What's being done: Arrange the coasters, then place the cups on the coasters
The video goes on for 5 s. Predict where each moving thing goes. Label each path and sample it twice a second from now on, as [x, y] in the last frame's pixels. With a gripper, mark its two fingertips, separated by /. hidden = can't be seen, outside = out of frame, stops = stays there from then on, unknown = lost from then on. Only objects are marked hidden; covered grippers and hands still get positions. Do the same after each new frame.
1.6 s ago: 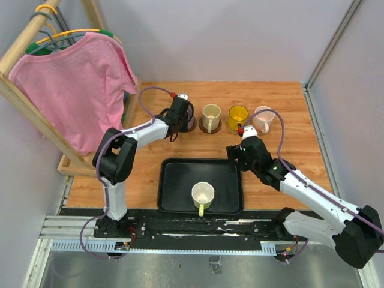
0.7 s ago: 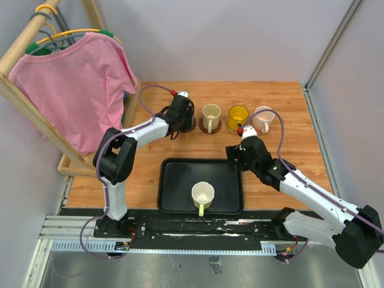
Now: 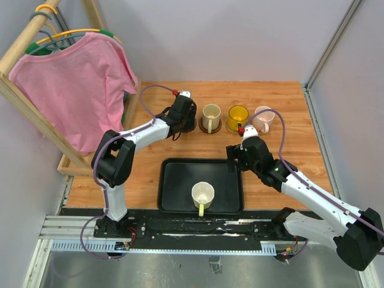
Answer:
pale green mug with white interior: [203, 196] [203, 196] [203, 196] [203, 196] [203, 196] [201, 195] [199, 189] [198, 180] [197, 177] stops
robot's left gripper: [182, 123]/[192, 124] [168, 127]/[188, 127] [167, 148]/[187, 151] [159, 162]/[178, 163] [160, 166]/[180, 167] [160, 166]/[180, 167] [160, 166]/[179, 168] [165, 166]/[183, 171] [172, 172]/[187, 182] [177, 177]/[191, 189] [182, 175]/[196, 187]
robot's right gripper: [228, 161]/[247, 156] [228, 161]/[247, 156] [218, 162]/[227, 155] [207, 182]/[212, 173] [203, 188]/[207, 179] [202, 188]/[203, 184] [202, 178]/[203, 177] [203, 169]/[204, 168] [200, 172]/[212, 160] [212, 158]/[228, 148] [228, 150]/[246, 143]

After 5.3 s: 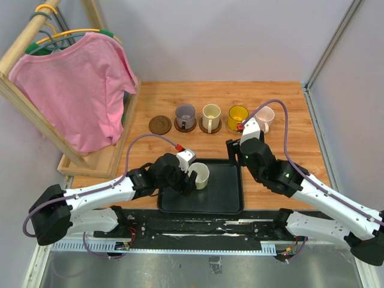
pale green mug with white interior: [198, 176] [198, 176] [198, 175] [195, 167] [189, 149] [162, 127] [156, 119] stops
robot's left gripper: [184, 177]/[196, 187] [184, 178]/[194, 187] [186, 180]/[194, 186] [189, 182]/[191, 184] [181, 160]/[183, 161] [153, 138]/[156, 138] [153, 128]/[156, 128] [156, 124]/[158, 124] stops
robot's right gripper: [231, 149]/[249, 144] [230, 150]/[248, 145] [229, 151]/[248, 146] [229, 151]/[248, 146] [230, 152]/[249, 147] [235, 149]/[254, 145] [243, 143]/[262, 140] [243, 143]/[262, 140] [242, 143]/[260, 141] stops

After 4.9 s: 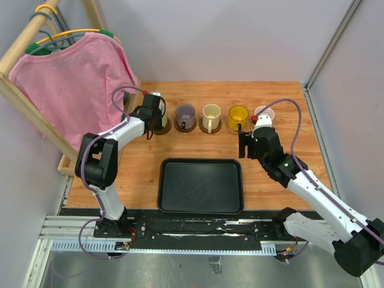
robot's left gripper: [155, 126]/[158, 126] [155, 126]/[158, 126] [155, 127]/[158, 127] [154, 128]/[159, 128] [148, 127]/[164, 126] [144, 132]/[161, 131] [141, 132]/[158, 132] [140, 132]/[157, 131] [139, 133]/[157, 132] [138, 133]/[156, 131] [126, 144]/[146, 138]
robot's right gripper: [241, 145]/[259, 143] [241, 145]/[259, 143] [239, 146]/[257, 143] [238, 146]/[256, 144] [238, 148]/[255, 145] [237, 148]/[255, 145] [237, 150]/[255, 147] [238, 150]/[255, 147] [237, 151]/[255, 148] [245, 146]/[265, 145] [276, 147]/[297, 157]

